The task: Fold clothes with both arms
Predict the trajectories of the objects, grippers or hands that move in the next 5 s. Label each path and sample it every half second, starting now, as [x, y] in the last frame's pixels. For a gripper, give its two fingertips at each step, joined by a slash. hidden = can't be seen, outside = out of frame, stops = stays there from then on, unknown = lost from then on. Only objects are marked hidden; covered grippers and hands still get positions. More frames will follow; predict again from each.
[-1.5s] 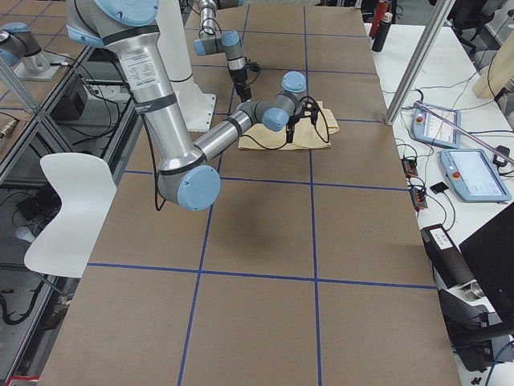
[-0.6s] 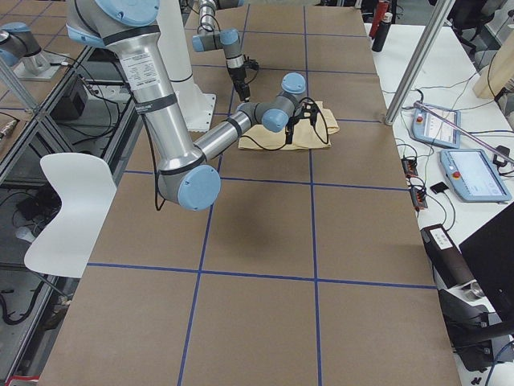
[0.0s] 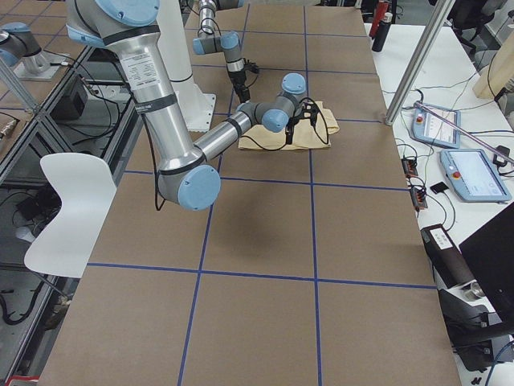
robot's right gripper: [289, 126]/[288, 143] [289, 127]/[288, 144] [289, 127]/[288, 144] [289, 127]/[288, 145] [278, 122]/[273, 138] [263, 119]/[253, 132] [249, 123]/[239, 134] [246, 128]/[236, 139] [244, 131]/[235, 142] [243, 132]/[234, 142] [241, 135]/[237, 140]

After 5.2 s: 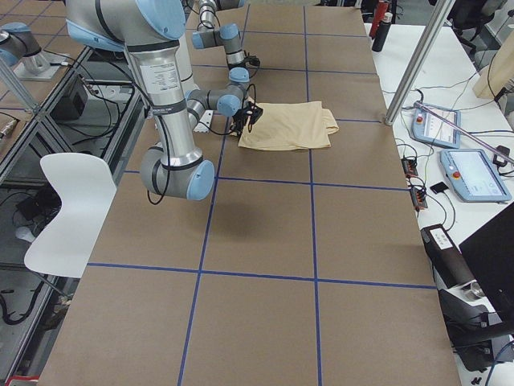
pale yellow shirt: [285, 125] [279, 125] [272, 124] [266, 123] [276, 123] [284, 124] [286, 123] stops
robot's left gripper: [246, 101]/[246, 101] [246, 100]/[246, 100] [239, 99]/[239, 99] [227, 96]/[227, 96] [241, 85]/[241, 85] [276, 84]/[276, 84] [296, 90]/[297, 90] [299, 93]/[300, 93] [303, 94]/[304, 94] [308, 73]/[314, 75] [311, 51]/[315, 55]
robot's right gripper: [240, 135]/[239, 136] [240, 131]/[240, 131] [235, 129]/[235, 130] [223, 124]/[223, 125] [245, 120]/[245, 121] [279, 116]/[278, 116] [298, 118]/[298, 118] [303, 120]/[303, 121] [305, 117]/[303, 122] [306, 102]/[300, 116] [282, 98]/[280, 113]

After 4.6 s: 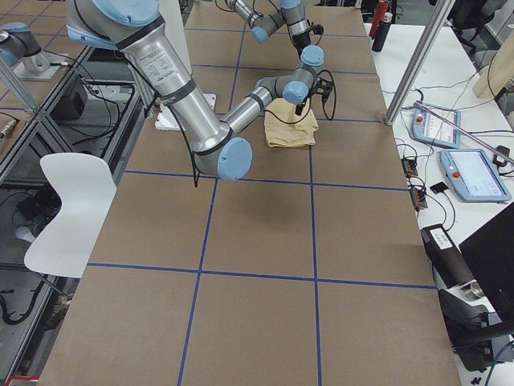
robot's left gripper: [308, 70]/[314, 72] [312, 49]/[316, 53] [313, 44]/[317, 49] [312, 44]/[315, 49] [310, 43]/[314, 48] [310, 38]/[313, 42] [313, 25]/[315, 31] [322, 12]/[322, 18] [328, 11]/[328, 19] outside/[324, 10] outside/[311, 3]
robot's right gripper: [305, 100]/[299, 115] [280, 99]/[279, 113] [283, 107]/[285, 119] [302, 110]/[305, 122] [322, 112]/[325, 124] [336, 109]/[340, 122] [339, 116]/[343, 131] [335, 137]/[339, 155] [328, 163]/[331, 183] [326, 185]/[327, 207] [315, 211]/[320, 235]

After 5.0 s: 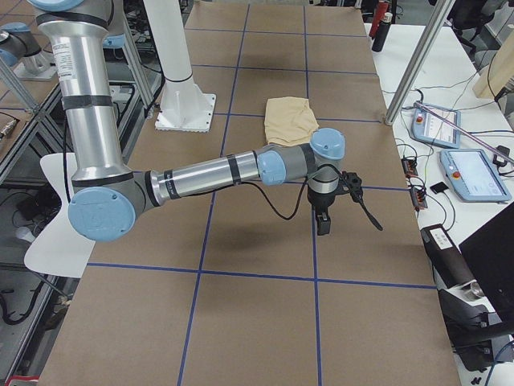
robot's left gripper: outside/[312, 4] outside outside stops
robot's right gripper: [316, 210]/[321, 233] [296, 221]/[298, 249] [280, 233]/[279, 262] [272, 246]/[272, 275] [274, 251]/[274, 280] [285, 244]/[283, 272] [282, 228]/[279, 256] [274, 226]/[269, 253] [272, 231]/[267, 258] [274, 239]/[270, 266] [276, 239]/[271, 267]

